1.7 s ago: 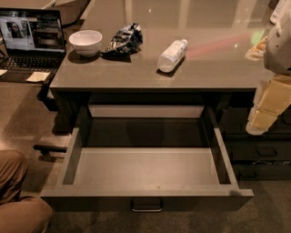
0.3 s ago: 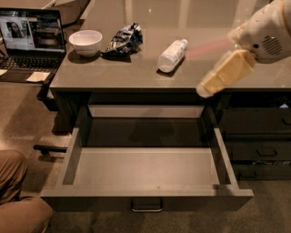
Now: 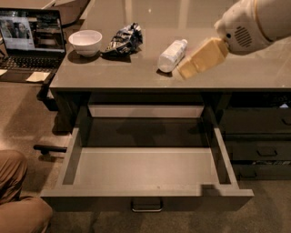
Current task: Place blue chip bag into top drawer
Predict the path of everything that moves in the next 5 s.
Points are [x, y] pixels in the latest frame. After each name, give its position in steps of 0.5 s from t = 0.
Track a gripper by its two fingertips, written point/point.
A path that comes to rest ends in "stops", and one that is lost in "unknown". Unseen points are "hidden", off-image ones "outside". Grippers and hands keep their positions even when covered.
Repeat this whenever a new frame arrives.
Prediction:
robot gripper with yellow fingers: [177, 75]/[217, 26] [176, 70]/[219, 21] [167, 66]/[212, 19] [153, 60]/[198, 18] [135, 51]/[178, 16] [121, 44]/[162, 14] [113, 38]/[152, 11] [109, 35]/[147, 10] [109, 35]/[147, 11] [113, 37]/[150, 16] [116, 39]/[152, 20]

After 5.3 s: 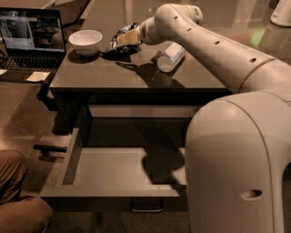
robot gripper with yellow fingers: [118, 41]/[154, 23] [115, 38]/[151, 22] [112, 35]/[149, 21] [109, 33]/[146, 23] [105, 32]/[145, 27] [105, 34]/[147, 33] [106, 37]/[147, 37] [109, 39]/[143, 39] [112, 40]/[133, 37] [111, 40]/[125, 35] [117, 37]/[125, 32]

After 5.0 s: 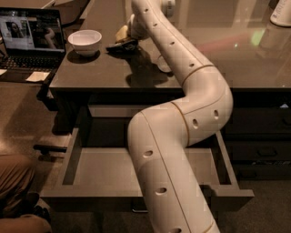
blue chip bag: [126, 39] [136, 25] [143, 19] [147, 17] [152, 16] [149, 34] [150, 40] [156, 52] [164, 76] [154, 105] [144, 124]
robot gripper with yellow fingers: [117, 37]/[125, 32] [129, 24]/[136, 19] [136, 18]/[142, 13] [139, 16]/[146, 10] [143, 13]/[149, 6] [137, 34]/[144, 26] [136, 40]/[143, 32] [140, 53]/[147, 43] [145, 78]/[151, 68] [139, 107]/[144, 97] [130, 126]/[136, 117]

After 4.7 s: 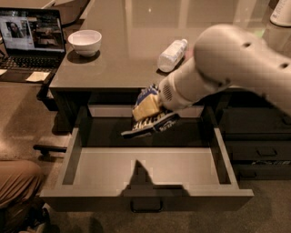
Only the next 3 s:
blue chip bag: [149, 113] [141, 129] [135, 136] [129, 141] [125, 147] [124, 152] [127, 155]
robot gripper with yellow fingers: [135, 115]/[140, 106] [128, 131]/[134, 122] [123, 138]/[129, 130] [118, 142]/[124, 135] [115, 149]/[121, 141] [115, 153]/[121, 146] [118, 154]/[124, 147]

